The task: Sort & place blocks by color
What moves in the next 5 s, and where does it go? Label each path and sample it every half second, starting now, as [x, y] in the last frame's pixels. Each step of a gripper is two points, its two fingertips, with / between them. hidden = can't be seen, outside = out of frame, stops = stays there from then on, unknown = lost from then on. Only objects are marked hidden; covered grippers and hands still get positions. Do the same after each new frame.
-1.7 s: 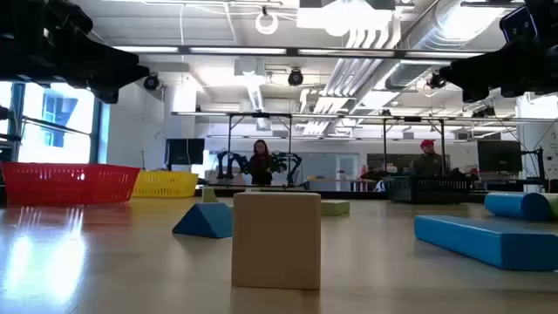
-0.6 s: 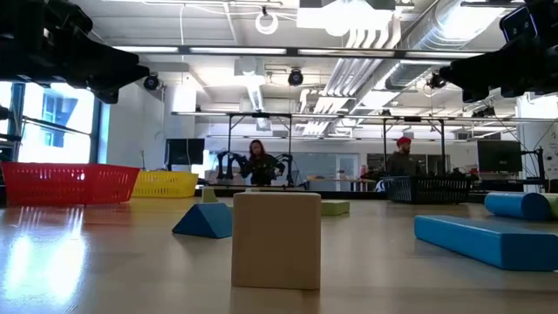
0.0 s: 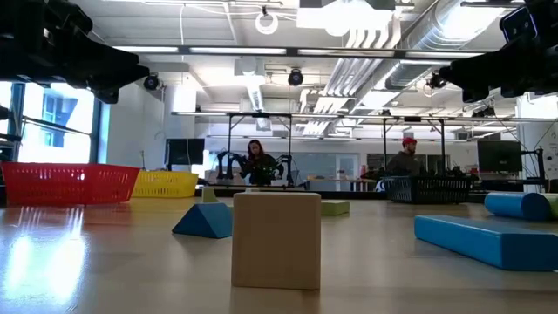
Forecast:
robot's right gripper: [450, 70]/[441, 75] [450, 70]/[441, 75] [450, 70]/[441, 75] [450, 70]/[441, 75] [450, 70]/[441, 75] [450, 70]/[441, 75] [450, 70]/[441, 75] [450, 70]/[441, 75] [445, 72]/[437, 76] [445, 69]/[437, 76] [459, 28]/[447, 38]

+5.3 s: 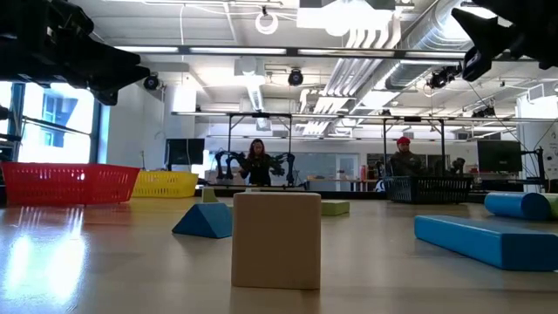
robot's right gripper: outside/[454, 11] outside outside outside/[448, 2] [453, 54]/[461, 66] [482, 100]/[496, 107] [510, 135]/[526, 138] [530, 144]/[546, 144] [534, 161]/outside [522, 160]/[556, 161] [528, 178]/outside

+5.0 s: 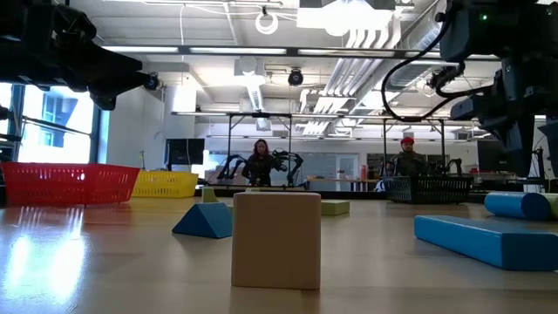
green cylinder block: [542, 206] [542, 206] [543, 206] [547, 206] [515, 192] [484, 179] [452, 166] [429, 183] [425, 179] [420, 171] hidden
blue cylinder block: [518, 206] [518, 206] [519, 206] [503, 205] [518, 205] [532, 206] [547, 206] [556, 205] [550, 205] [533, 206] [523, 206]
robot's right gripper: [528, 178]/outside [531, 196]/outside [529, 197]/outside [537, 210]/outside [552, 217]/outside [488, 173]/[500, 169] [435, 168]/[444, 165] [417, 185]/[425, 183] [403, 168]/[410, 165] [405, 162]/[412, 159] [411, 178]/[418, 174]

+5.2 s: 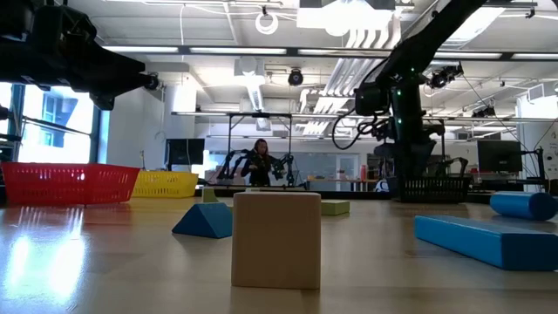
blue cylinder block: [522, 206] [541, 206] [553, 206] [544, 206] [529, 206] [528, 206] [536, 206] [551, 206] [547, 206] [542, 206] [553, 206]
robot's left gripper: [151, 78]/[146, 68] [142, 70]/[138, 58] [149, 78]/[144, 65] [109, 110]/[112, 95] [40, 107]/[50, 90] outside outside outside outside outside outside
robot's right gripper: [410, 179]/[419, 173] [405, 164]/[416, 159] [385, 136]/[396, 132] [378, 132]/[389, 129] [369, 130]/[380, 127] [369, 130]/[380, 128] [363, 128]/[375, 126] [362, 128]/[373, 126] [362, 128]/[373, 126] [362, 128]/[373, 127] [354, 125]/[364, 125]

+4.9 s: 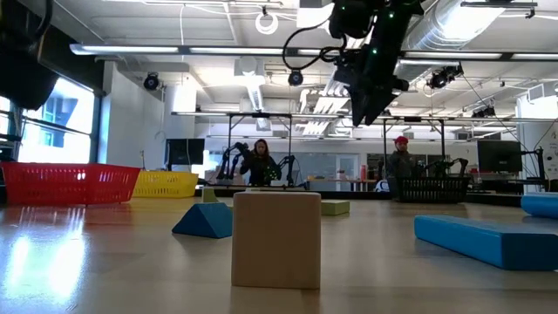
blue cylinder block: [555, 206] [540, 206] [546, 206] [549, 206] [538, 206] [548, 206] [549, 206] [540, 206] [546, 206] [550, 206] [542, 206]
green rectangular block: [331, 208] [331, 208] [331, 208] [331, 208] [331, 208] [331, 208] [331, 208] [331, 208] [332, 202] [329, 176] [330, 133]
small blue block: hidden [64, 110] [103, 118] [98, 135] [94, 158] hidden hidden hidden hidden hidden hidden
robot's left gripper: outside [80, 118]/[84, 114] [108, 122]/[112, 123] [100, 139]/[104, 141] [95, 148]/[98, 151] [94, 149]/[97, 152] [133, 123]/[136, 122] [158, 116]/[161, 113] [165, 115]/[169, 112] [191, 107]/[196, 103] [206, 100]/[211, 95]
robot's right gripper: [355, 126]/[366, 125] [349, 121]/[358, 124] [338, 112]/[343, 116] [335, 116]/[332, 121] [338, 146]/[329, 146] [344, 163]/[328, 161] [338, 177]/[316, 172] [344, 214]/[320, 207] [341, 219]/[331, 216] [330, 178]/[325, 174] [332, 138]/[333, 132]

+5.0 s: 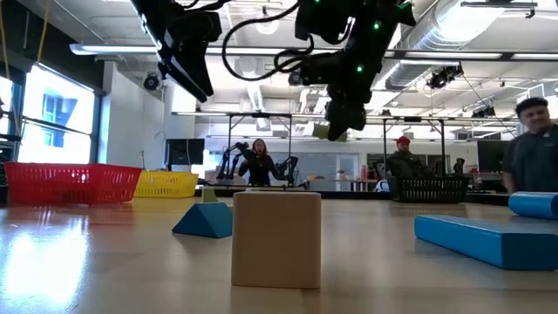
green rectangular block: [330, 133] [366, 139] [404, 157] [409, 166] [413, 173] hidden hidden hidden hidden hidden hidden
robot's left gripper: [206, 100]/[211, 95] [206, 100]/[211, 95] [206, 100]/[211, 95] [208, 99]/[213, 94] [210, 98]/[216, 93] [212, 97]/[218, 91] [170, 99]/[167, 89] [197, 76]/[193, 65] [227, 94]/[214, 83] [229, 93]/[204, 76] [240, 131]/[212, 121]
robot's right gripper: [332, 138]/[333, 132] [368, 143]/[371, 138] [405, 159]/[409, 155] [411, 171]/[415, 168] [412, 175]/[418, 174] [409, 175]/[419, 173] [403, 146]/[414, 145] [387, 127]/[398, 128] [378, 123]/[388, 125] stops

